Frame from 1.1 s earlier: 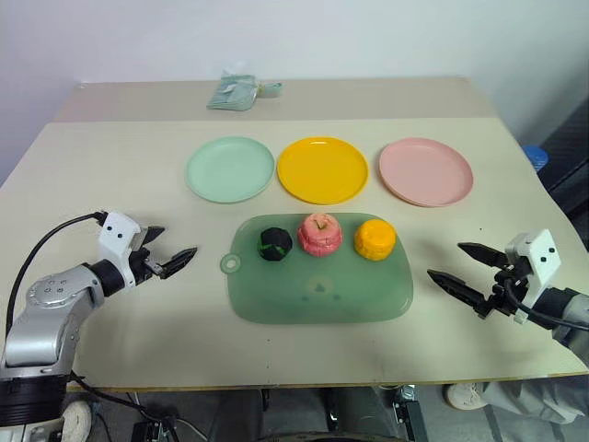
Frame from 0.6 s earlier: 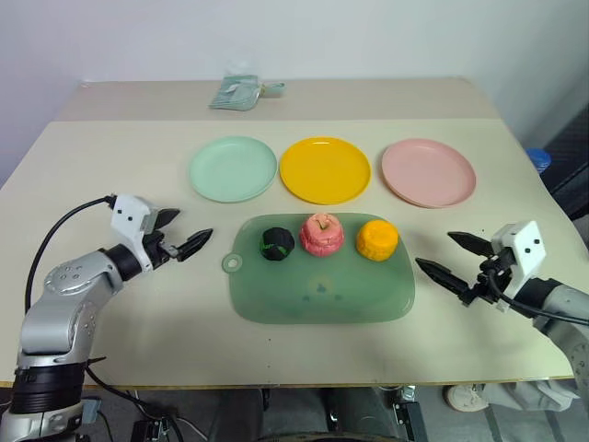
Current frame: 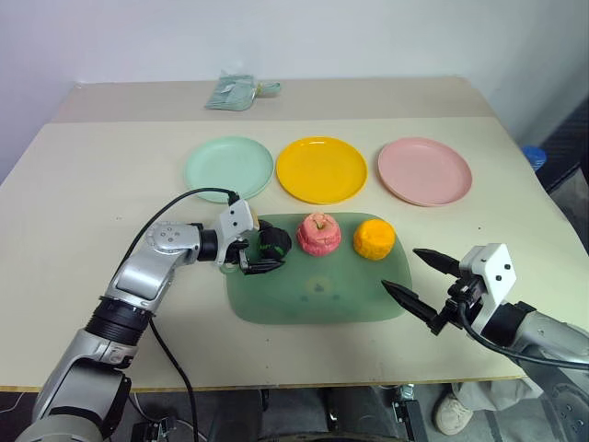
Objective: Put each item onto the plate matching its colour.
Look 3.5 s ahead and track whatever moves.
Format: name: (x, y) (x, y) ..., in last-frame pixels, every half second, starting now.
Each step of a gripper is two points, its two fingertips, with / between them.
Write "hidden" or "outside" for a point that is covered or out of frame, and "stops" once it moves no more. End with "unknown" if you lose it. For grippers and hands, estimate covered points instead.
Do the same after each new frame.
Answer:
black and green toy watermelon: (274, 243) (247, 212) (219, 180) (217, 176) (215, 176) (213, 176) stops
pink toy apple: (318, 235) (319, 235) (320, 234) (317, 234) (327, 216) (392, 170) (435, 178) (431, 178)
yellow toy fruit: (374, 239) (375, 239) hidden hidden hidden (370, 237) (368, 237) (363, 217)
left gripper: (285, 262)/(275, 227) (260, 220)/(250, 198) (244, 224)/(230, 196) (256, 265)/(242, 228) (261, 288)/(247, 248) (267, 290)/(252, 250) (273, 288)/(258, 247) (271, 285)/(255, 245)
right gripper: (381, 281)/(412, 250) (372, 279)/(403, 248) (345, 264)/(374, 234) (315, 249)/(340, 221) (316, 222)/(338, 201) (373, 165)/(402, 153) (382, 203)/(413, 186) (352, 227)/(377, 202)

